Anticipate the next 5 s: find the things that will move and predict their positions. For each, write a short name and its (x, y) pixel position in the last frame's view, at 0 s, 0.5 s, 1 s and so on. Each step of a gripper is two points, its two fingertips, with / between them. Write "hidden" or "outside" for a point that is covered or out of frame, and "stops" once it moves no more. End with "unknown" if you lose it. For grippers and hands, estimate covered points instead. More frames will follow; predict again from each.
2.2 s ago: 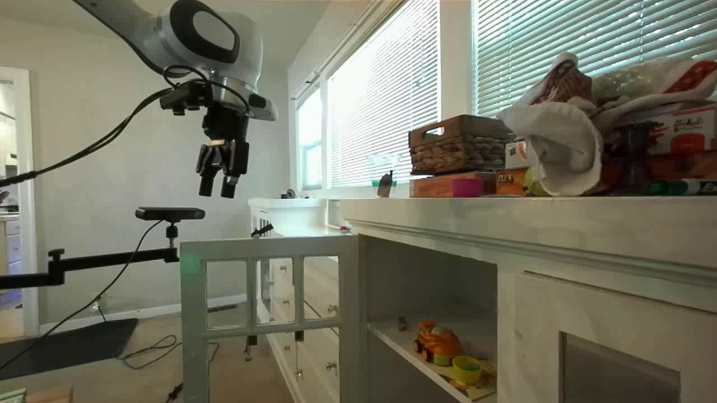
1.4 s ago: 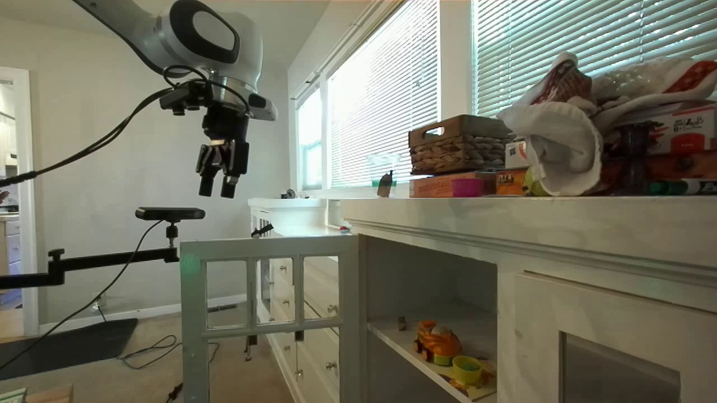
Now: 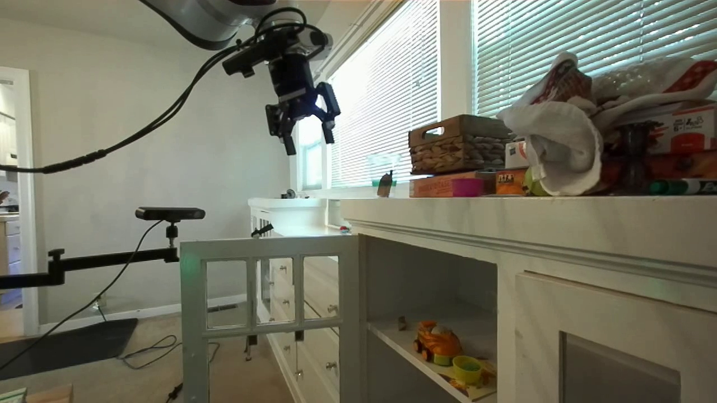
white and red patterned towel: (599, 115) (599, 115) (599, 115) (599, 115) (599, 115) (599, 115) (599, 115) (599, 115) (598, 111) (594, 100) (590, 89)
gripper: (329, 144)/(294, 155) (346, 134)/(309, 149) (392, 124)/(353, 147) (457, 80)/(413, 116) (518, 32)/(464, 83) (520, 37)/(466, 88) (554, 48)/(499, 98) (575, 69)/(521, 115) (585, 91)/(541, 126) (574, 112)/(559, 123) (559, 80)/(553, 85)

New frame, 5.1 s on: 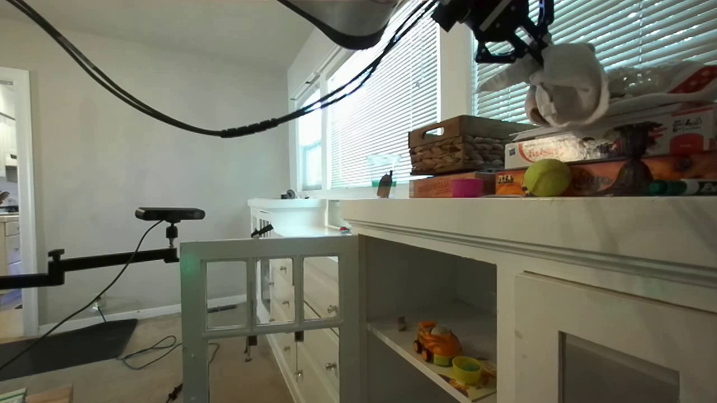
white and red patterned towel: (589, 86) (549, 81) (509, 77) (473, 92) (454, 106) (421, 137) (374, 187) (369, 240) (412, 288) (442, 319) (442, 319)
flat paper card: (594, 119) (580, 125) (565, 132) (540, 152) (525, 166) stops
gripper: (553, 58)/(547, 64) outside/(516, 3) outside outside outside outside (373, 77)/(368, 80) (384, 126)/(378, 128) (426, 192)/(421, 195) (456, 211)/(451, 215) (472, 223)/(467, 226)

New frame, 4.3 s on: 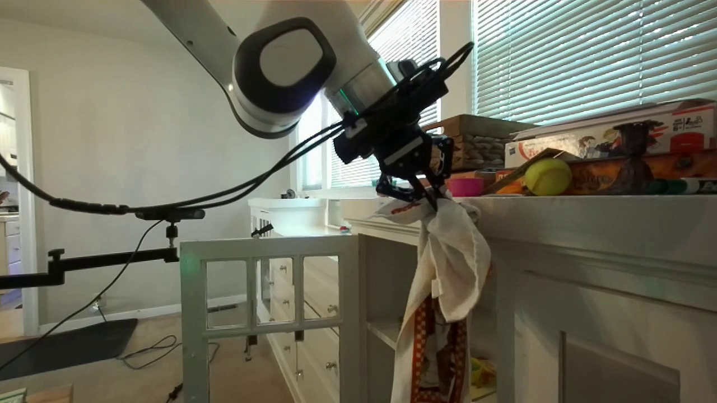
white and red patterned towel: (441, 319) (442, 319) (442, 319) (439, 318) (430, 313) (499, 341) (557, 358) (539, 350) (497, 333) (458, 318) (440, 311)
gripper: (445, 208)/(440, 211) (470, 222)/(465, 225) (468, 217)/(463, 221) (438, 205)/(434, 208) (440, 208)/(436, 211) (511, 213)/(505, 217) (549, 216)/(542, 221) (548, 214)/(541, 219) (491, 198)/(486, 202) (465, 200)/(460, 203) (451, 200)/(446, 203)

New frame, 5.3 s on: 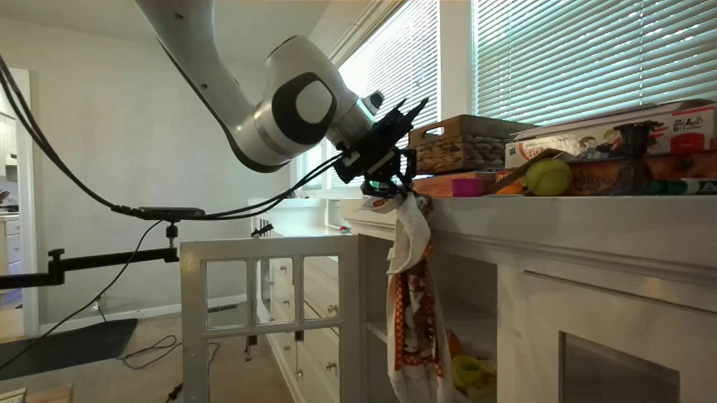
white and red patterned towel: (414, 305) (370, 283) (373, 286) (387, 292) (419, 303) (433, 312) (474, 327) (514, 348) (608, 364) (571, 354) (533, 343)
gripper: (415, 198)/(411, 201) (381, 190)/(378, 193) (381, 191)/(378, 193) (400, 189)/(397, 192) (425, 193)/(421, 196) (440, 198)/(435, 201) (473, 203)/(468, 206) (525, 213)/(518, 217) (592, 209)/(582, 215) (570, 196)/(562, 201) (525, 197)/(519, 201)

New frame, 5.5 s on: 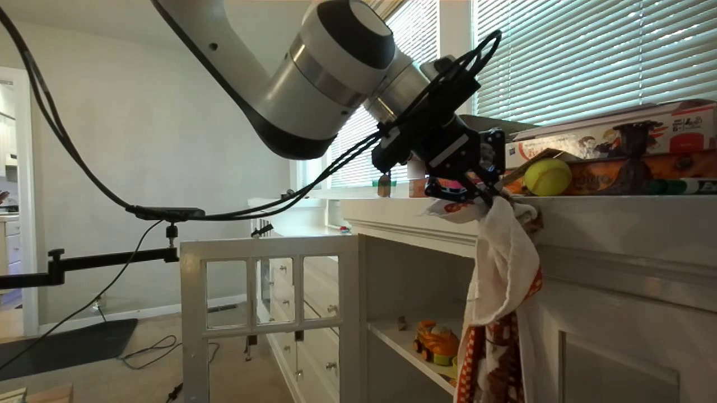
white and red patterned towel: (499, 334) (474, 328) (446, 321) (439, 320) (472, 327) (519, 333) (528, 335) (490, 330) (438, 319) (414, 311) (412, 310)
gripper: (504, 205)/(498, 209) (480, 211)/(475, 215) (446, 212)/(442, 216) (438, 212)/(433, 215) (495, 208)/(490, 212) (546, 193)/(539, 199) (534, 202)/(528, 207) (495, 205)/(490, 209) (437, 212)/(433, 215) (415, 208)/(412, 211) (414, 207)/(411, 210)

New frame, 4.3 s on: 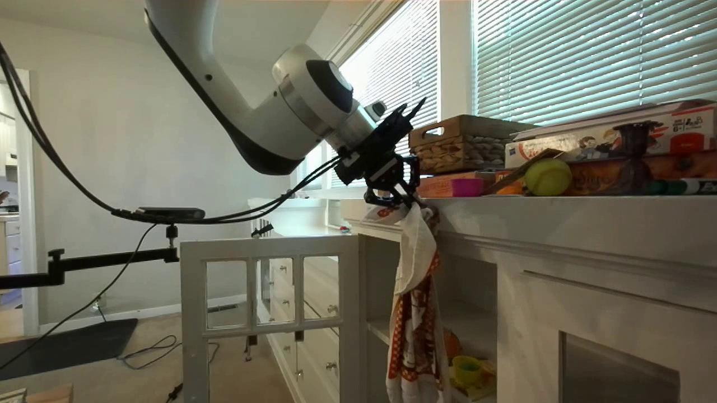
white and red patterned towel: (414, 311) (412, 310) (417, 313) (447, 323) (443, 326) (434, 297) (424, 256) (439, 201) (392, 146) (432, 122) (433, 98)
gripper: (418, 208)/(414, 211) (414, 207)/(411, 210) (418, 208)/(415, 211) (447, 213)/(443, 216) (449, 217)/(445, 220) (388, 223)/(383, 225) (373, 172)/(368, 174) (407, 61)/(401, 64) outside/(426, 3) outside outside

